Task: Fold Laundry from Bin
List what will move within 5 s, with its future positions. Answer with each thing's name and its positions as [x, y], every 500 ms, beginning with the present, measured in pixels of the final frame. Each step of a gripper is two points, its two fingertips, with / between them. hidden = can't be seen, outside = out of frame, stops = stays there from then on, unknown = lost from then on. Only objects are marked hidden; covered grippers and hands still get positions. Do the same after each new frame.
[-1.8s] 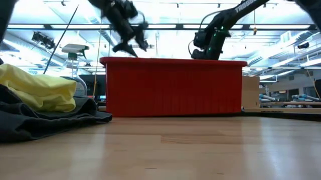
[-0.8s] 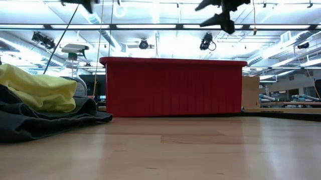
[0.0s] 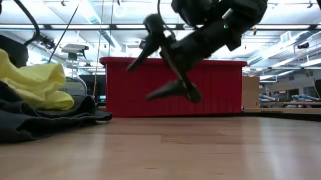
folded yellow shirt: [28, 84] [56, 78] [64, 78] [72, 78] [78, 79] [87, 82] [92, 82] [119, 37] [165, 11] [170, 33] [168, 52]
folded dark grey trousers: [38, 116] [61, 115] [70, 113] [78, 111] [82, 111] [89, 111] [92, 110] [117, 68] [165, 35] [170, 53] [169, 69]
robot's left gripper: outside [31, 114]/[29, 104] [36, 71]/[38, 56] [11, 117]/[30, 98] [34, 129]/[56, 106] [56, 130]/[74, 111] [86, 122]/[96, 110] [128, 64]/[130, 57] [162, 15]/[164, 10] [165, 27]/[168, 24] [157, 73]/[160, 71]
robot's right gripper: [129, 69]/[147, 96] [132, 79]/[156, 112] [151, 84]/[174, 109] [148, 80]/[168, 104] [158, 99]/[175, 119] [154, 92]/[169, 117] [124, 96]/[136, 119] [147, 51]/[151, 60] [178, 8]/[179, 15] [181, 27]/[183, 31] [179, 73]/[183, 77]

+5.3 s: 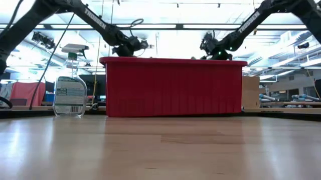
robot's left gripper: [145, 86]/[152, 82] [154, 35]/[156, 29] [179, 34]/[178, 30] [175, 69]/[177, 67] [168, 71]/[170, 70] [167, 63]/[170, 62] [152, 11]/[153, 8] outside outside [118, 2]/outside [94, 22]/[92, 16]
robot's right gripper: [186, 78]/[195, 86] [189, 51]/[196, 61] [185, 35]/[189, 49] [191, 28]/[196, 40] [193, 24]/[200, 35] [195, 33]/[204, 43] [186, 9]/[187, 14] outside outside outside outside

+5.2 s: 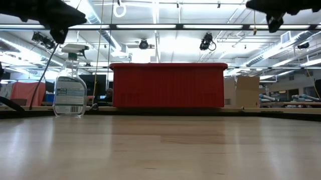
robot's left gripper: [88, 21]/[87, 16] [72, 22]/[72, 21] [78, 16]/[78, 16] [83, 29]/[82, 28] [83, 37]/[83, 37] [78, 35]/[78, 34] stops
robot's right gripper: [247, 8]/[246, 8] [242, 20]/[242, 20] [262, 21]/[262, 21] [260, 46]/[260, 47] [255, 45]/[255, 45] stops

